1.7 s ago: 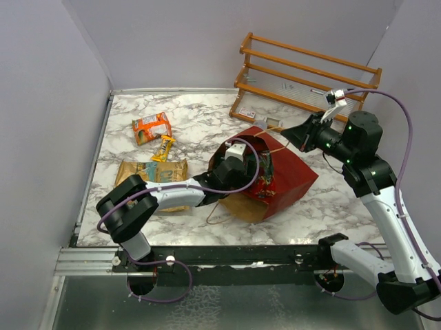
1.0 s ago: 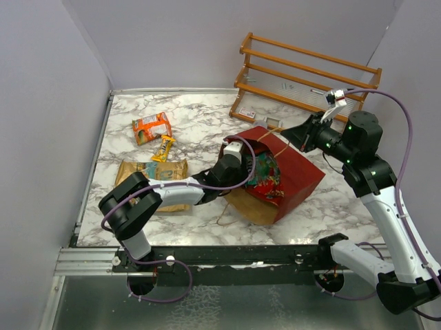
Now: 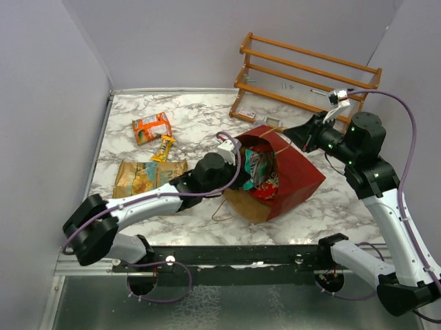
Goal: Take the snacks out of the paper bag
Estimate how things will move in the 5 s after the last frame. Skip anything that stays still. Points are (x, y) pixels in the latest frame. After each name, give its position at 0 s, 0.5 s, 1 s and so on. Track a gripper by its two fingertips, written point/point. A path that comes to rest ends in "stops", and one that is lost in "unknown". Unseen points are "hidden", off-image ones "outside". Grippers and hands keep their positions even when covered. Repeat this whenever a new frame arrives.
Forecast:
red paper bag: (274, 175) (285, 183) (295, 191) (300, 195) (299, 194) (295, 194) stops
teal Fox's candy bag: (255, 168) (233, 166) (211, 163) (199, 152) (200, 128) (205, 108) (203, 113) stops
small red snack packet: (267, 186) (280, 193) (292, 200) (298, 203) (296, 203) (291, 204) stops
red Doritos bag: (264, 191) (275, 197) (286, 202) (291, 205) (289, 205) (285, 205) stops
robot's left gripper: (250, 175)/(250, 175) (243, 171)/(243, 172) (211, 152)/(211, 152) (202, 153)/(202, 153) (205, 105)/(205, 105) (193, 114)/(195, 113) (187, 140)/(200, 133) (214, 176)/(224, 184) (269, 201)/(281, 214) (286, 198)/(301, 207) (287, 205)/(289, 206)
robot's right gripper: (286, 130)/(286, 130) (304, 124)/(305, 124) (327, 129)/(327, 129) (326, 128)/(326, 128) (326, 128)/(327, 128) (325, 131)/(326, 131) (319, 130)/(320, 130) (317, 131)/(318, 131) (315, 131)/(316, 131) stops

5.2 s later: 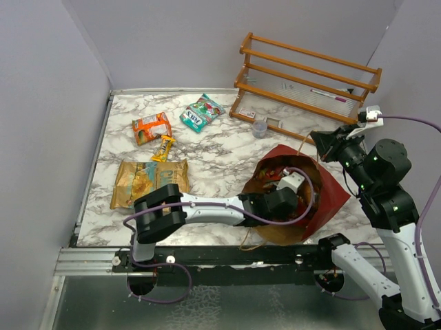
small red snack packet: (291, 204) (272, 192) (214, 171) (203, 172) (210, 132) (209, 137) stops
robot's left gripper: (286, 204)/(287, 205) (267, 196)/(267, 197) (210, 176)/(210, 177) (196, 183)/(197, 183) (206, 135)/(206, 135) (199, 138)/(209, 140) (197, 162)/(213, 162) (234, 191)/(249, 197) (276, 197)/(287, 215) (277, 183)/(282, 199) (279, 165)/(283, 176)

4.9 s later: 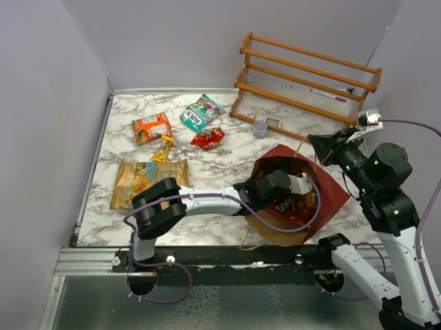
orange Fox's candy bag: (279, 173) hidden (279, 179) (273, 178) (224, 161) (191, 145) (164, 130) (146, 120) (152, 120) (156, 125) (157, 126)
robot's left gripper: (278, 166)/(282, 177) (285, 170)/(286, 176) (278, 175)/(278, 175) (271, 177)/(271, 178) (222, 161)/(223, 161) (204, 164)/(204, 164) (166, 131)/(166, 131) (151, 112)/(151, 112) (159, 117)/(159, 117) (161, 119)/(166, 124) (158, 101)/(180, 112)

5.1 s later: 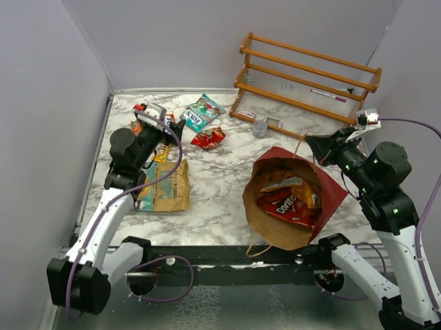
red Doritos bag: (287, 207) (287, 207) (287, 207) (287, 207) (292, 208) (293, 209) (288, 191) (257, 171) (179, 153) (145, 156) (148, 162)
robot's left gripper: (164, 109)/(185, 119) (217, 157)/(229, 171) (271, 200)/(280, 222) (285, 203)/(286, 225) (287, 205)/(287, 213) (286, 198)/(286, 199) (278, 193)/(278, 193) (238, 139)/(238, 139) (175, 131)/(175, 131) (150, 143)/(150, 143) (157, 140)/(157, 139)

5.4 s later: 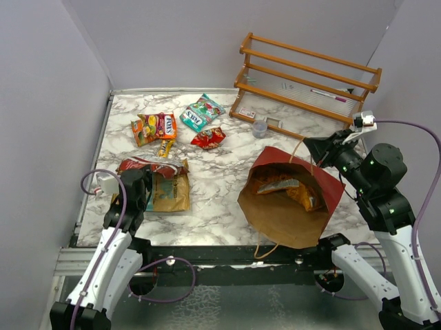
red Doritos bag: (152, 167) (152, 177) stops
golden-orange chip bag: (288, 190) (288, 190) (288, 190) (288, 190) (288, 190) (288, 190) (288, 190) (288, 190) (286, 190) (271, 190) (243, 175)
robot's left gripper: (148, 165)/(148, 165) (147, 188)/(147, 188) (146, 198)/(143, 178) (129, 167)/(134, 151) (188, 127)/(198, 126) (279, 191)/(292, 210) (271, 192)/(281, 212) (262, 175)/(269, 189) (266, 185)/(266, 186) (268, 183)/(268, 183) (240, 160)/(241, 160)

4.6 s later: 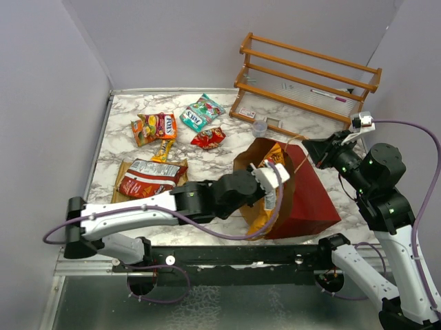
red paper bag: (285, 192) (292, 189) (295, 185) (298, 181) (299, 179) (299, 179) (299, 179) (298, 180) (292, 180) (257, 185) (246, 196)
red Doritos bag: (152, 179) (152, 179) (153, 180) (153, 181) (154, 181) (153, 184) (152, 187) stops
golden-orange chip bag: (267, 190) (236, 171) (196, 158) (149, 142) (152, 141) (142, 166) (137, 166) (145, 166) stops
robot's left gripper: (265, 179)/(265, 180) (231, 153)/(232, 153) (178, 126)/(179, 126) (124, 129)/(124, 129) (142, 127)/(143, 127) (128, 175)/(128, 175) (130, 177)/(130, 177) (129, 191)/(140, 180) (121, 179)/(139, 161) (121, 177)/(141, 161) (127, 170)/(148, 157)
robot's right gripper: (304, 139)/(305, 139) (305, 139)/(306, 139) (304, 139)/(305, 138) (304, 139)/(305, 139) (304, 139)/(305, 139) (304, 139)/(304, 139) (304, 139)/(305, 139) (302, 140)/(303, 140) (286, 137)/(286, 137) (302, 125)/(303, 125) (306, 138)/(309, 138)

